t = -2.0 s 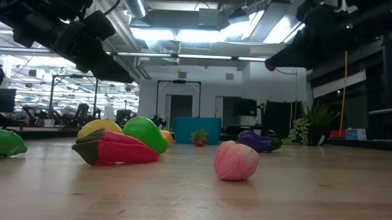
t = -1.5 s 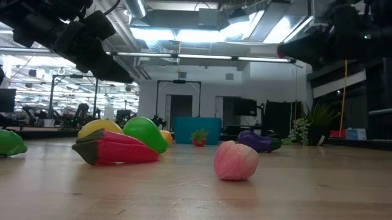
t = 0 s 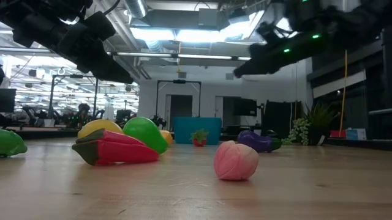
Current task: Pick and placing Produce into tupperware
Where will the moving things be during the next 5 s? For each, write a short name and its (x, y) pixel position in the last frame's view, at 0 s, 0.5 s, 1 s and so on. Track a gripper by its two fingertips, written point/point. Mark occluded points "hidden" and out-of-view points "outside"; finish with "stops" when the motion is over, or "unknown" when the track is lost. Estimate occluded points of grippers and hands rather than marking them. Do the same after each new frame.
small dark red toy fruit: (238, 73) (216, 93) (208, 104) (207, 115) hidden hidden hidden hidden hidden hidden hidden
robot's left gripper: (133, 82)/(129, 77) (133, 82)/(129, 78) (133, 82)/(129, 78) (133, 83)/(129, 78) (132, 83)/(129, 79) (132, 83)/(129, 79) (132, 84)/(128, 79) (132, 83)/(128, 79) (136, 77)/(132, 72) (128, 84)/(123, 80) (117, 94)/(107, 92)
robot's right gripper: (235, 77)/(235, 77) (208, 94)/(208, 94) (205, 107)/(205, 107) (206, 120)/(206, 120) (206, 122)/(206, 122) (205, 121)/(206, 122) (203, 120)/(205, 122) (199, 101)/(202, 103) (214, 80)/(215, 84) (239, 38)/(237, 45) (255, 53)/(251, 62)

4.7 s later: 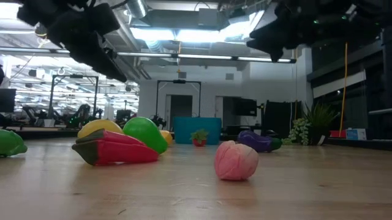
robot's left gripper: (126, 81)/(119, 76) (117, 99)/(104, 98) (116, 115)/(101, 115) (111, 129)/(94, 130) (118, 128)/(101, 130) (115, 135)/(99, 138) (114, 146)/(97, 149) (110, 148)/(93, 151) (105, 148)/(89, 150) (102, 149)/(91, 151) (104, 140)/(94, 141)
robot's right gripper: (251, 40)/(248, 48) (255, 52)/(252, 61) (259, 59)/(255, 67) (263, 61)/(258, 69) (266, 58)/(259, 67) stops

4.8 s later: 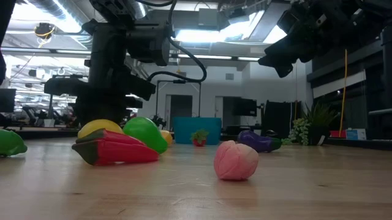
red toy produce piece: hidden (113, 106) (124, 63) (130, 50) (133, 53) (133, 53) (131, 53) (134, 60) (154, 72) (184, 79) (199, 91)
robot's left gripper: (101, 149)/(91, 150) (114, 113)/(107, 113) (129, 61)/(126, 59) (136, 53)/(133, 50) (139, 63)/(136, 60) (139, 58)/(136, 54) (135, 53)/(129, 48) (141, 66)/(139, 62) (156, 74)/(158, 72) (184, 85)/(188, 85) (197, 94)/(199, 96)
robot's right gripper: (266, 58)/(260, 67) (267, 61)/(261, 69) (267, 61)/(261, 70) (268, 63)/(261, 71) (268, 62)/(261, 70) (268, 62)/(261, 70) (268, 62)/(261, 70) (268, 62)/(261, 70) (268, 62)/(261, 70) (268, 63)/(261, 71) (269, 66)/(262, 73)

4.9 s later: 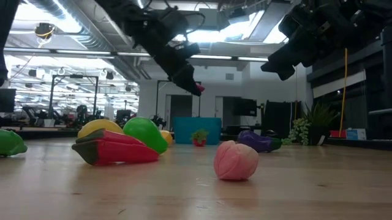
red toy produce piece: (199, 89) (199, 99) (198, 108) hidden hidden hidden hidden hidden hidden hidden hidden
robot's left gripper: (198, 93)/(200, 95) (197, 104)/(199, 104) (197, 115)/(200, 115) (194, 117)/(196, 118) (191, 131)/(193, 132) (189, 131)/(192, 133) (188, 105)/(190, 106) (192, 67)/(194, 65) (161, 54)/(161, 49) (138, 58)/(133, 53) (129, 71)/(124, 64)
robot's right gripper: (269, 65)/(262, 73) (269, 66)/(263, 74) (270, 66)/(263, 74) (270, 66)/(263, 74) (270, 66)/(263, 74) (270, 66)/(263, 74) (270, 69)/(263, 76) (268, 72)/(261, 79) (263, 62)/(256, 71) stops

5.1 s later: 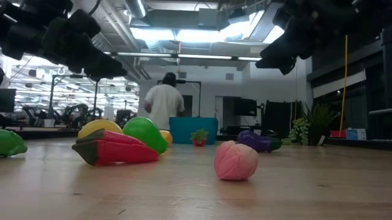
purple toy eggplant: (258, 142) (258, 142) (258, 142) (258, 142) (257, 141) (257, 141) (260, 102) (266, 60) (275, 46) (282, 41) (280, 44)
robot's right gripper: (261, 61)/(257, 71) (261, 92)/(253, 100) (260, 128)/(253, 131) (263, 164)/(255, 161) (259, 165)/(253, 162) (257, 163)/(254, 162) (255, 115)/(252, 118) (264, 65)/(262, 68) (264, 51)/(263, 54) (273, 38)/(269, 42) (273, 35)/(270, 39)

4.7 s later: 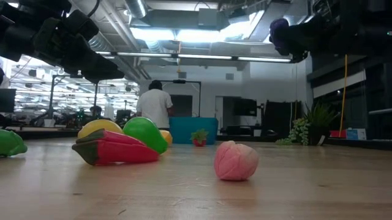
purple toy eggplant: (285, 39) (276, 47) (262, 56) (228, 70) (202, 81) (197, 88) (200, 78) (195, 98) (190, 108) (188, 114) (187, 114)
robot's right gripper: (274, 37)/(271, 42) (269, 43)/(269, 46) (254, 59)/(255, 60) (217, 75)/(220, 75) (194, 86)/(196, 86) (192, 96)/(192, 96) (196, 85)/(195, 87) (191, 105)/(190, 107) (188, 119)/(188, 121) (184, 121)/(184, 123) (184, 123)/(185, 125)

